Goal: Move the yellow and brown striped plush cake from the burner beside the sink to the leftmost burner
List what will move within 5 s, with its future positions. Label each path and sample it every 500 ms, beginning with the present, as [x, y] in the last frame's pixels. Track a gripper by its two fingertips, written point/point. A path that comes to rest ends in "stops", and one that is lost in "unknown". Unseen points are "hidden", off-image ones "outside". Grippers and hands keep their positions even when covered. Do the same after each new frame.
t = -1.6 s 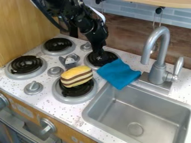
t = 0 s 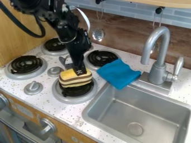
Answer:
yellow and brown striped plush cake: [76, 78] [76, 77] [75, 77] [75, 76] [74, 74] [70, 71] [49, 56] [30, 45] [21, 49] [24, 51] [24, 54]
black robot gripper: [81, 75]/[87, 66] [70, 80]/[77, 69] [67, 86]/[74, 74] [67, 88]/[73, 77] [66, 86]/[71, 77] [62, 83]/[67, 74] [43, 67]/[48, 58] [26, 55]/[31, 46] [17, 58]/[23, 50] [19, 60]/[25, 53] [18, 62]/[25, 54]

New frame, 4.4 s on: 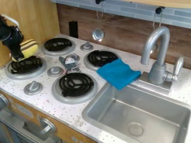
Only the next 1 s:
yellow and brown striped plush cake: [24, 50] [24, 54] [24, 56]
black robot gripper: [19, 60]/[24, 53] [18, 61]/[25, 54] [17, 57]/[23, 50]

